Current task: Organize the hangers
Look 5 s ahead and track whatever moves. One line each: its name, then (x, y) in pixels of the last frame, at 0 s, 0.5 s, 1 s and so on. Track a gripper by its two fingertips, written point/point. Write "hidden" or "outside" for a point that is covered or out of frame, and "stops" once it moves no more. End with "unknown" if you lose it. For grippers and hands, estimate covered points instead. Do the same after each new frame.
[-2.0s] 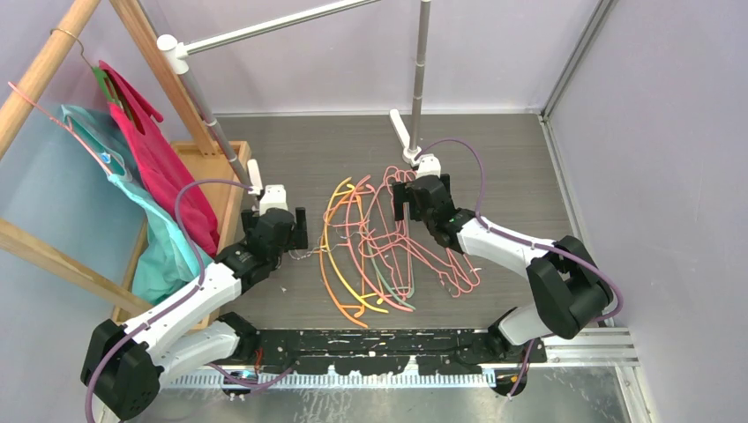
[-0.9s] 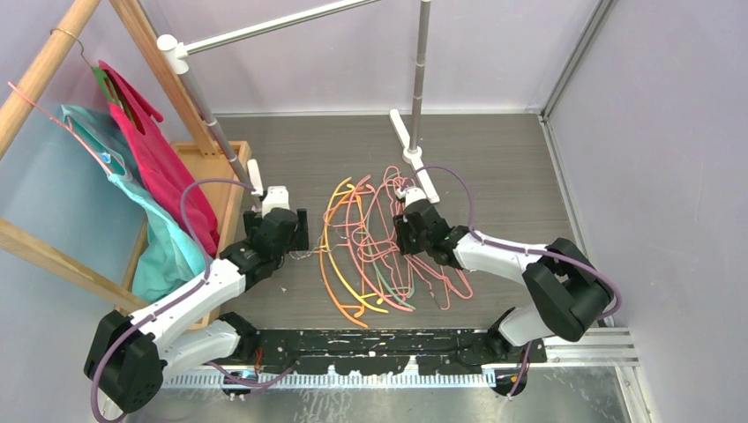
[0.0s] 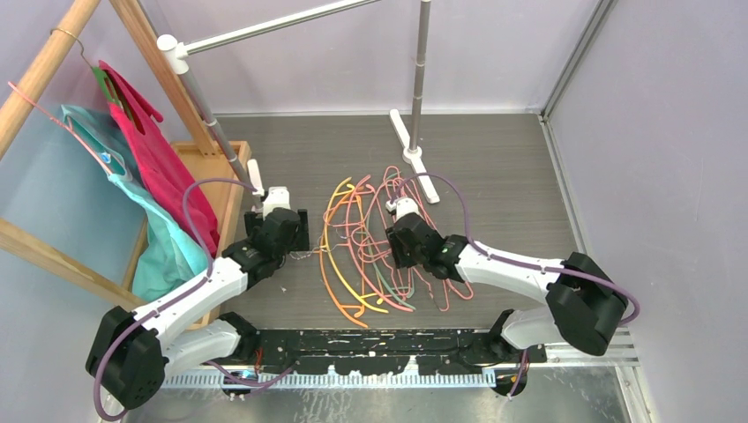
pink wire hanger: (430, 245) (430, 245) (430, 246) (427, 246) (415, 233) (395, 214) (425, 194) (381, 168) (316, 131) (326, 103) (367, 75)
pink wire hanger: (389, 231) (389, 231) (390, 231) (390, 231) (382, 224) (361, 202) (348, 193) stops
pink wire hanger: (383, 230) (383, 230) (383, 230) (383, 230) (376, 226) (362, 218) stops
pink wire hanger: (386, 229) (386, 229) (386, 229) (385, 229) (382, 224) (374, 211) stops
robot's right gripper: (395, 254)/(406, 249) (408, 262)/(418, 259) (410, 269)/(418, 266) (414, 269)/(416, 269) (386, 241)/(387, 241) (372, 222)/(374, 222) (427, 208)/(429, 208) (397, 195)/(399, 194) (323, 147)/(324, 146) (330, 120)/(332, 119) (367, 80)/(369, 79)

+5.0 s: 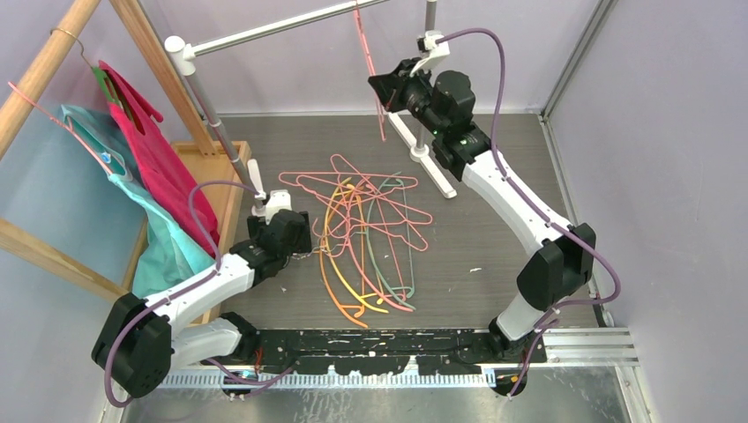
pink wire hanger: (370, 72) (409, 66) (407, 67) (406, 66) (409, 68) (395, 68) (407, 68) (408, 69) (406, 67) (411, 63) (408, 61)
pink wire hanger: (347, 190) (347, 190) (347, 190) (347, 190) (347, 190) (347, 190) (347, 190) (347, 190) (347, 189) (344, 186) (357, 179)
robot's right gripper: (370, 79)/(372, 78) (408, 79)/(410, 79) (411, 87)/(433, 88) (393, 169)/(420, 165) (378, 221)/(398, 213) (366, 200)/(378, 192) (372, 202)/(384, 193) (376, 203)/(388, 192) (373, 198)/(384, 186) (365, 197)/(373, 185) (363, 197)/(365, 195)

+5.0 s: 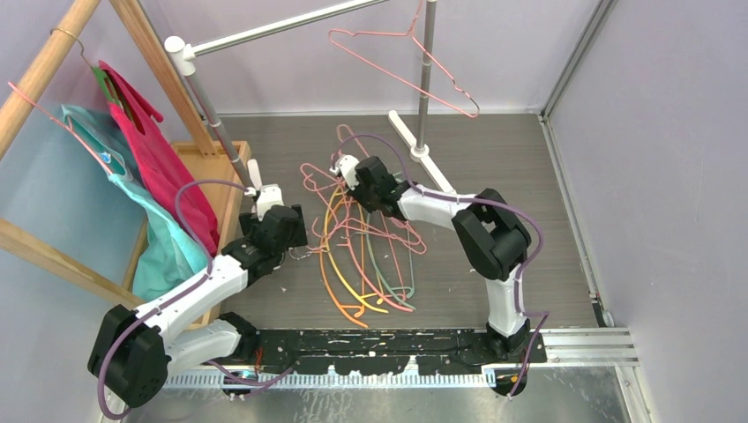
pink wire hanger: (358, 179) (355, 189) (357, 189) (359, 184) (339, 131) (339, 93) (339, 81) (359, 72) (381, 70) stops
robot's right gripper: (363, 199)/(364, 198) (360, 217)/(362, 215) (362, 218)/(367, 212) (366, 210)/(367, 209) (333, 153)/(334, 153) (332, 112)/(333, 111) (335, 100)/(336, 99) (352, 79)/(353, 79) (377, 79)/(379, 80) (393, 112)/(409, 114) (398, 206)/(421, 203)

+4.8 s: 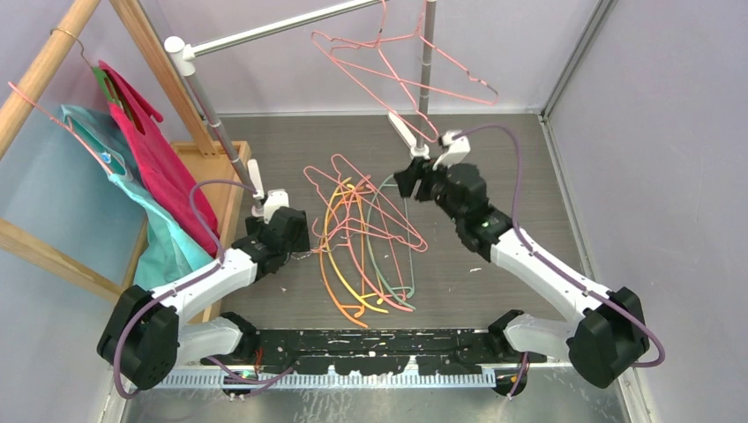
pink wire hanger: (413, 60) (413, 62) (417, 64) (414, 64) (416, 63) (408, 68) (399, 68) (403, 68) stops
pink wire hanger: (359, 216) (359, 216) (359, 216) (368, 212) (371, 210) (359, 201) (350, 209) (348, 208) (355, 185) (331, 174) (305, 171)
robot's right gripper: (397, 174)/(419, 171) (383, 231)/(401, 223) (377, 234)/(388, 227) (380, 236)/(384, 233) (380, 227)/(381, 227) (366, 216)/(366, 216) (352, 231)/(355, 230) (353, 231)/(354, 230) (360, 218)/(361, 218) (335, 201)/(336, 200) (300, 222)/(300, 221)

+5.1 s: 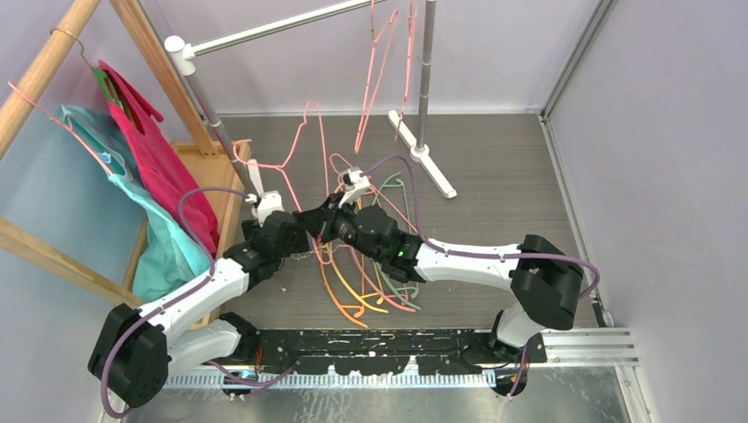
pink wire hanger: (374, 74) (372, 74) (372, 74) (372, 74) (377, 73) (383, 71) (378, 70) (383, 65) (378, 62) (379, 63) (390, 58)
pink wire hanger: (298, 171) (285, 132) (289, 105) (303, 85) (338, 82) (357, 87) (351, 97) (326, 122) (311, 122) (297, 97) (317, 87)
robot's right gripper: (297, 215)/(298, 215) (280, 171)/(281, 171) (289, 147)/(290, 147) (302, 128)/(303, 127) (335, 115)/(336, 115) (353, 117)/(354, 118) (345, 127)/(346, 127) (328, 165)/(328, 165) (321, 172)/(321, 172) (307, 136)/(307, 136) (315, 112)/(315, 113)

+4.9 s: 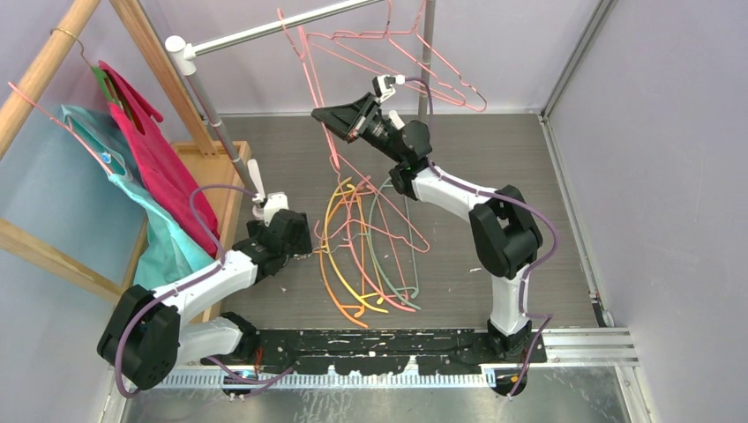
pink wire hanger: (411, 58) (417, 57) (413, 58) (411, 58) (410, 60) (412, 63) (409, 67) stops
pink wire hanger: (387, 58) (403, 56) (399, 58) (386, 62) (383, 67) (386, 70) (383, 72) stops
pink wire hanger: (311, 89) (343, 80) (350, 78) (353, 76) (350, 77) (358, 75) (352, 78) stops
pink wire hanger: (376, 210) (376, 210) (376, 210) (376, 210) (376, 210) (376, 210) (376, 210) (376, 210) (387, 210) (379, 204) (350, 209)
robot's right gripper: (312, 112)/(312, 113) (341, 102)/(341, 103) (356, 105)/(352, 110) (383, 131)/(396, 133) (411, 178)/(436, 181) (376, 236)/(396, 228) (390, 228)/(402, 222) (386, 236)/(401, 228) (393, 236)/(397, 233) (386, 228)/(387, 227) (355, 237)/(356, 237)

